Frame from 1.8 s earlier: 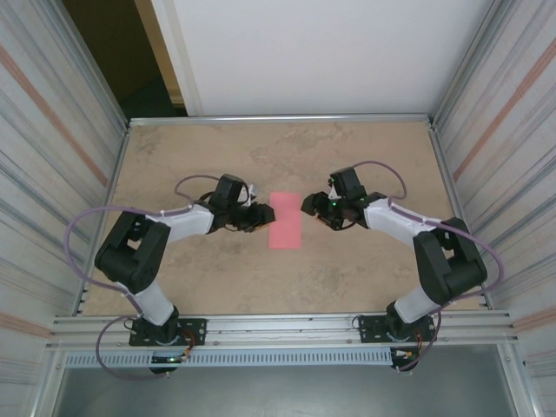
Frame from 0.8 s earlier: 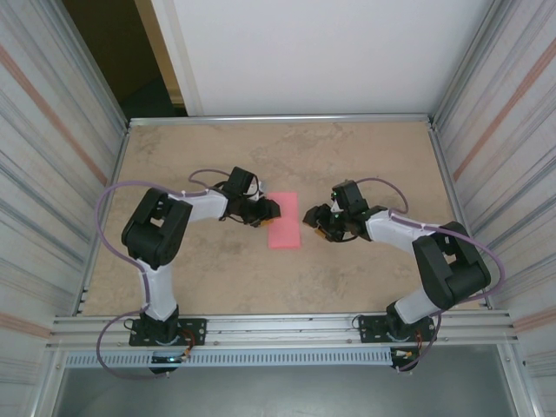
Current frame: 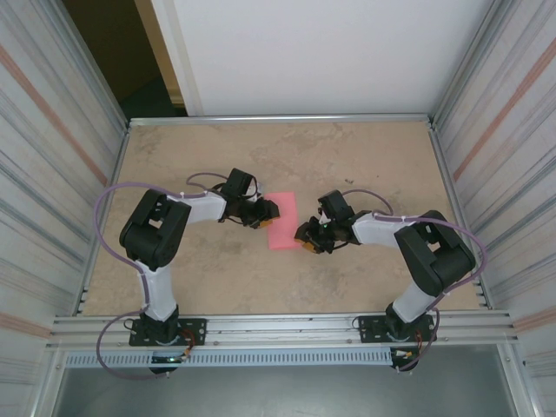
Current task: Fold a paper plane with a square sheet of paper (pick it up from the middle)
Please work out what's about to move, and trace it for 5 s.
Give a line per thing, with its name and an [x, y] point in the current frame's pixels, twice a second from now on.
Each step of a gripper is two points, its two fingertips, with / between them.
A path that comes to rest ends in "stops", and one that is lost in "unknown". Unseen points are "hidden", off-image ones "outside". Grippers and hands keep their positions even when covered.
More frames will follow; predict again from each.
robot's right gripper: [296, 239]/[303, 244] [294, 238]/[299, 241] [295, 236]/[296, 237] [298, 237]/[298, 237] [297, 237]/[297, 237] [288, 230]/[288, 230] [282, 229]/[282, 229] [281, 228]/[281, 228] [279, 226]/[279, 226] stops

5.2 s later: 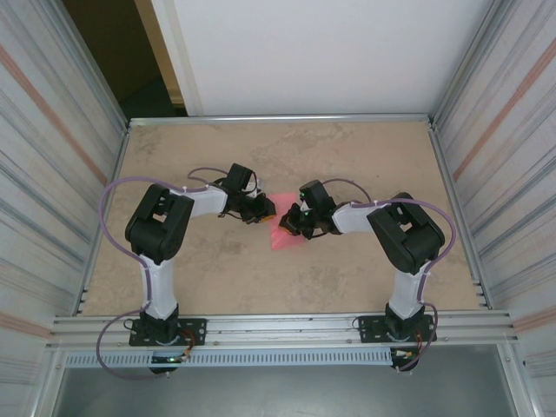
robot's left gripper: [273, 217]/[276, 215] [273, 217]/[276, 215] [273, 217]/[276, 215] [273, 217]/[276, 215] [273, 217]/[276, 215] [273, 217]/[276, 215] [263, 211]/[267, 209] [249, 213]/[254, 209] [265, 219]/[267, 218] [276, 221]/[276, 221] [273, 226]/[274, 226]

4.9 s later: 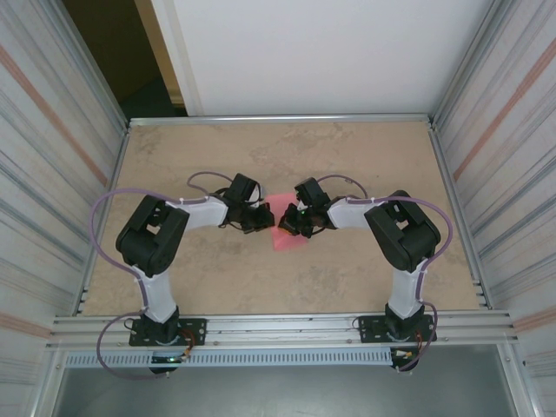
robot's left gripper: [274, 225]/[274, 225] [273, 225]/[273, 225] [272, 225]/[273, 225] [272, 225]/[273, 225] [272, 225]/[273, 225] [273, 225]/[273, 224] [273, 224]/[274, 224] [273, 223]/[274, 223] [278, 231]/[279, 231] [281, 239]/[281, 239] [279, 242]/[280, 242]
robot's right gripper: [280, 228]/[280, 228] [281, 225]/[281, 225] [286, 229]/[286, 229] [299, 223]/[299, 223] [287, 221]/[287, 221] [310, 213]/[310, 213] [284, 227]/[284, 227] stops

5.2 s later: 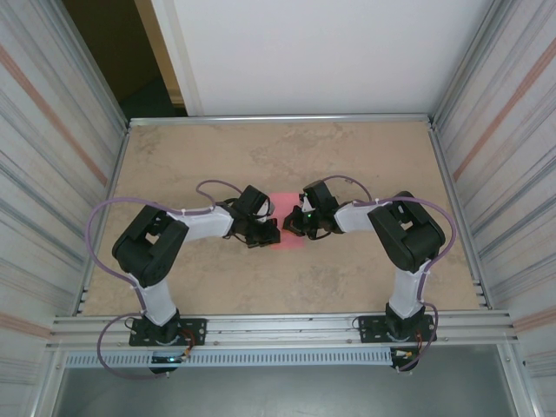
robot's left gripper: [279, 242]/[279, 242] [279, 242]/[279, 242] [277, 244]/[278, 244] [270, 251]/[270, 251] [282, 238]/[282, 238] [279, 239]/[279, 239] [268, 253]/[269, 253] [275, 237]/[275, 237] [273, 244]/[274, 244] stops

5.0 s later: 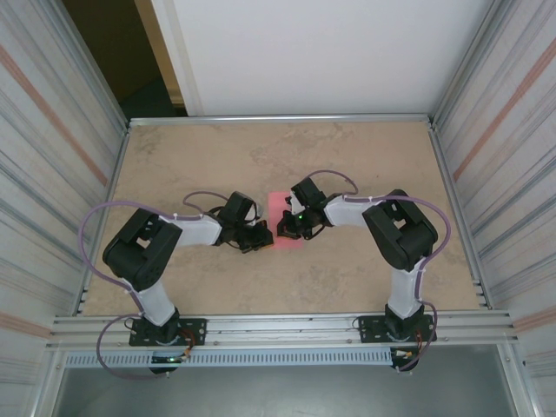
pink paper sheet: [285, 220] [284, 220] [283, 221] [282, 222] [282, 222] [282, 222] [283, 222] [283, 222] [284, 220] [285, 216] [282, 178]
robot's left gripper: [273, 244]/[273, 244] [274, 240]/[274, 240] [273, 246]/[273, 246] [272, 246]/[273, 246] [276, 228]/[280, 226] [273, 228]/[276, 227] [271, 230]/[275, 228] [272, 229]/[275, 228] [272, 229]/[275, 228] [251, 216]/[257, 212] [246, 199]/[256, 190]
robot's right gripper: [278, 234]/[278, 234] [278, 235]/[278, 235] [281, 232]/[281, 232] [305, 207]/[305, 207] [297, 217]/[305, 220] [294, 220]/[301, 225] [288, 222]/[294, 227] [287, 223]/[291, 226] [285, 219]/[287, 220] [287, 212]/[287, 212] [289, 178]/[289, 178]

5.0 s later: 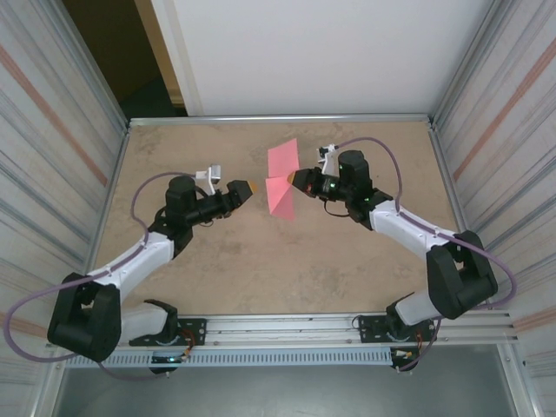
pink paper sheet: [282, 178] [275, 173] [278, 171] [281, 169] hidden hidden hidden hidden hidden [246, 210] [255, 215]
robot's left gripper: [247, 198]/[257, 190] [267, 193]/[273, 186] [268, 189]/[271, 185] [270, 185]/[271, 183] [264, 182]/[264, 182] [247, 185]/[249, 185] [239, 192]/[240, 192] [259, 213]/[267, 217] [235, 204]/[250, 200] [202, 223]/[221, 209] [205, 221]/[225, 206]
robot's right gripper: [289, 178]/[289, 178] [281, 173]/[281, 173] [286, 169]/[286, 169] [287, 166]/[289, 168] [304, 162]/[312, 171] [329, 172]/[342, 181] [345, 178]/[359, 188] [351, 183]/[365, 194] [298, 192]/[314, 200] [238, 203]/[250, 208] [251, 216]/[262, 220]

